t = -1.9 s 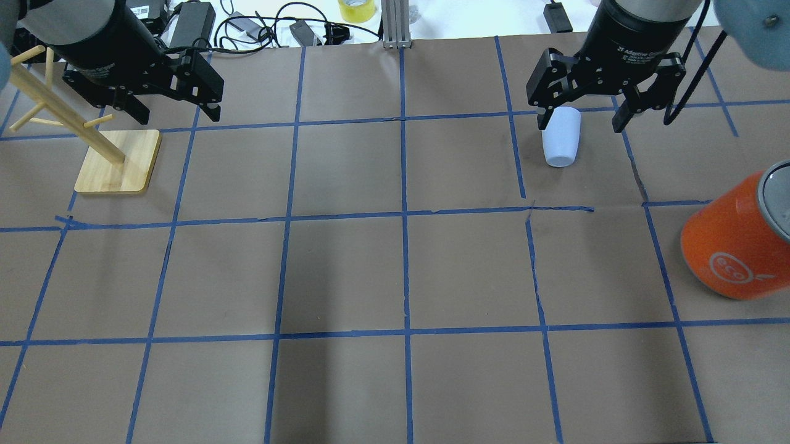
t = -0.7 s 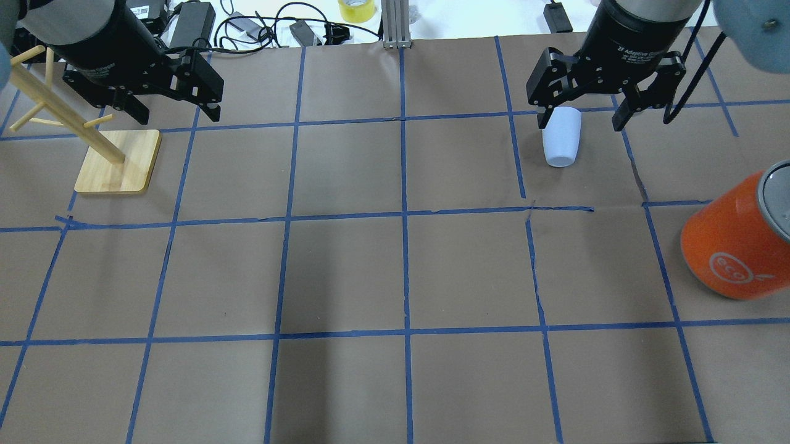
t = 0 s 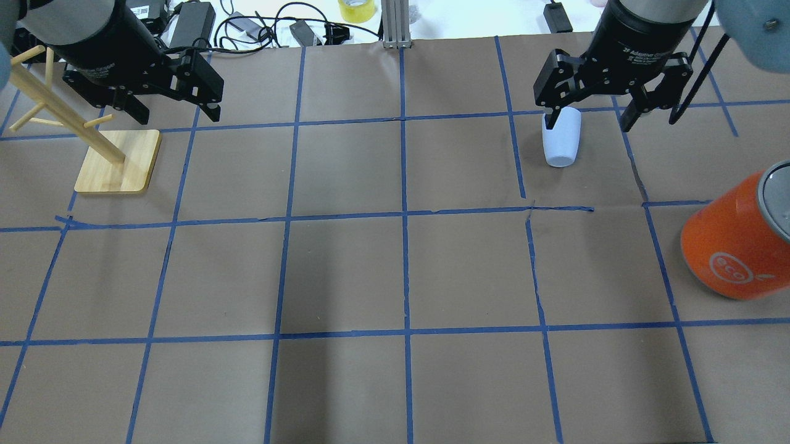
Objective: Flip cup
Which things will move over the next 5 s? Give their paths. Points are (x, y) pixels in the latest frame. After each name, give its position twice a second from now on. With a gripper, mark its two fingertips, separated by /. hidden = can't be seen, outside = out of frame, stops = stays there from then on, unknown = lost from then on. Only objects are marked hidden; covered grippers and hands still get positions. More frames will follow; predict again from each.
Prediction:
light blue cup: (562, 137) (562, 137) (562, 137) (562, 137) (559, 137) (556, 136) (545, 123) (488, 117) (428, 127) (377, 155) (359, 175)
robot's right gripper: (551, 124)/(620, 126) (585, 124)/(655, 125) (570, 114)/(630, 116) (551, 117)/(600, 119) (541, 131)/(584, 136) (534, 140)/(574, 146) (538, 124)/(571, 127) (489, 118)/(521, 107) (413, 148)/(433, 123) (378, 176)/(386, 146) (364, 195)/(367, 164)

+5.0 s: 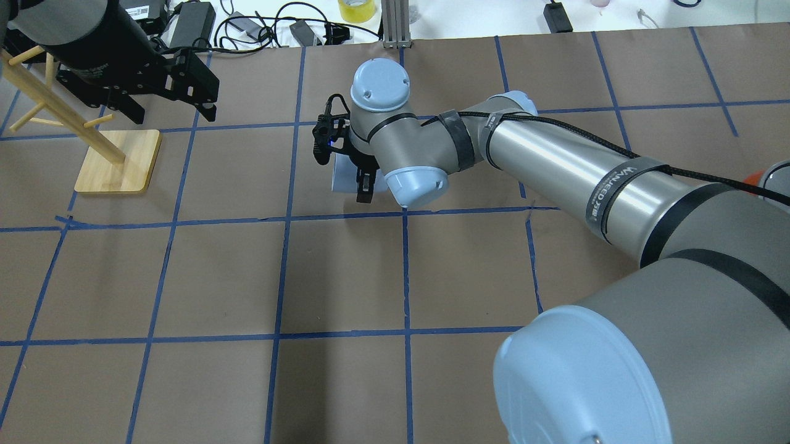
robot's left gripper: (146, 119)/(211, 115) (146, 119)/(211, 115) (146, 119)/(212, 115) (147, 118)/(212, 114) (146, 118)/(211, 114) (146, 121)/(211, 117) (192, 131)/(247, 123) (260, 142)/(303, 129) (301, 157)/(335, 142) (316, 168)/(346, 153) (330, 174)/(357, 158)
robot's right gripper: (364, 194)/(367, 163) (363, 202)/(365, 172) (362, 206)/(365, 169) (360, 191)/(367, 152) (394, 165)/(421, 130) (484, 132)/(529, 112) (545, 129)/(602, 115) (572, 139)/(638, 134) (566, 130)/(633, 127) (550, 120)/(616, 121) (580, 120)/(650, 115)

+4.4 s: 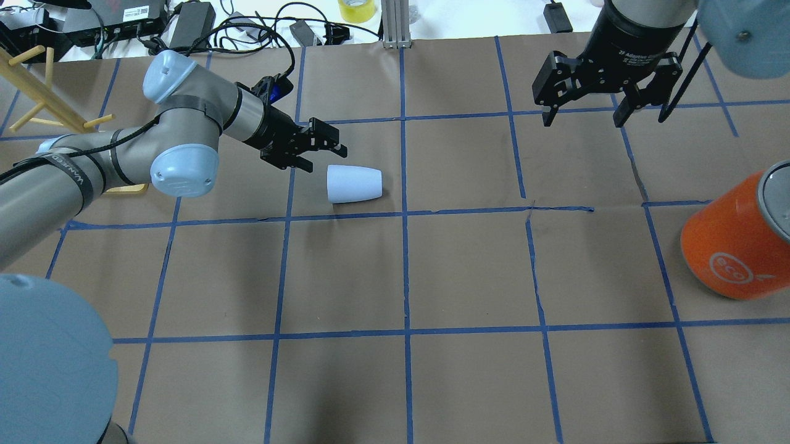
light blue cup: (354, 184) (354, 184) (354, 184) (354, 184) (362, 179) (371, 174) (365, 167) (322, 157) (261, 145) (234, 143) (225, 148)
robot's left gripper: (314, 166)/(345, 152) (328, 173)/(356, 157) (333, 178)/(359, 161) (339, 178)/(363, 162) (359, 166)/(365, 161) (363, 157)/(365, 155) (362, 153)/(362, 152) (323, 137)/(324, 136) (268, 134)/(269, 133) (243, 132)/(245, 132) (235, 140)/(236, 140)
robot's right gripper: (549, 121)/(614, 122) (577, 120)/(647, 116) stops

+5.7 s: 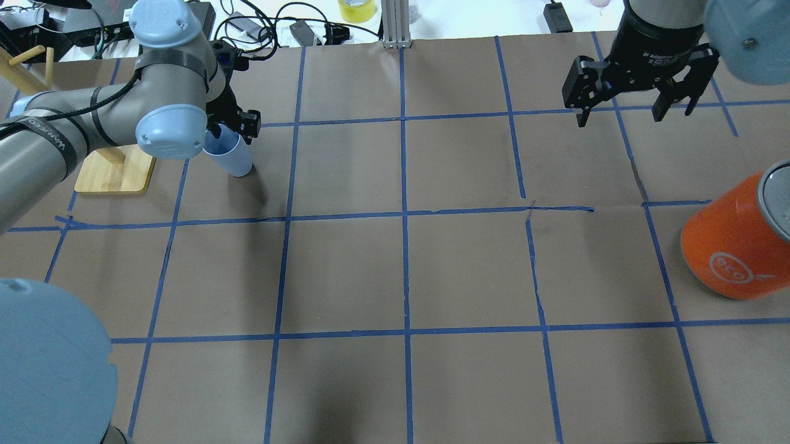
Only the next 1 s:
robot's left gripper: (222, 135)/(247, 140) (201, 126)/(249, 134) (171, 140)/(233, 140)

